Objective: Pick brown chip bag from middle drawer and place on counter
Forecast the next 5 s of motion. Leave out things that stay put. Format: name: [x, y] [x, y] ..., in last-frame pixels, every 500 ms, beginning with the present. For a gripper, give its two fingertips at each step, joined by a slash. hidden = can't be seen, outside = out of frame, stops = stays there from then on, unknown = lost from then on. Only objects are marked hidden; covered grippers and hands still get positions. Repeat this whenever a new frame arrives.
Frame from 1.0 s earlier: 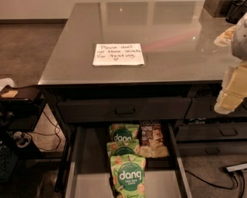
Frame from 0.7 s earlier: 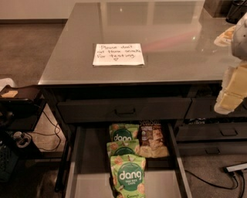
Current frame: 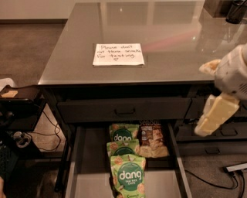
robot gripper: [200, 69]/[198, 133] [185, 91]/[184, 150] [170, 115]/[173, 171] [171, 117]/[174, 174] [172, 122]/[173, 174] [172, 127]/[171, 174] [171, 129]/[168, 176] [168, 130]/[167, 174] [165, 129]/[164, 171] [163, 127]/[161, 164] [163, 128]/[160, 165]

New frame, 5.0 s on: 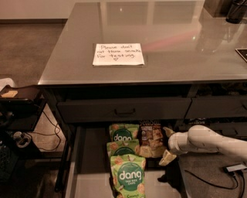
brown chip bag: [152, 138] [152, 138] [152, 138] [152, 138] [152, 138] [152, 137] [152, 137] [152, 137] [152, 138] [155, 139] [157, 140]
robot gripper: [163, 128]/[160, 165] [162, 127]/[159, 162] [161, 127]/[158, 159] [160, 125]/[156, 156] [157, 124]/[152, 154] [155, 126]/[150, 152] [153, 130]/[149, 147] [152, 133]/[150, 144] [152, 133]/[151, 142] [156, 135]/[155, 144] [161, 136]/[160, 147]

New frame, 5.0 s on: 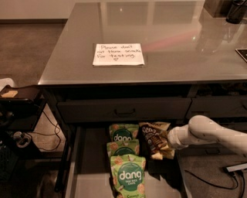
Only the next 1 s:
brown chip bag: [157, 140] [164, 141] [170, 142]
robot gripper: [161, 136]/[160, 147] [168, 136]/[166, 148] [173, 137]/[173, 150]

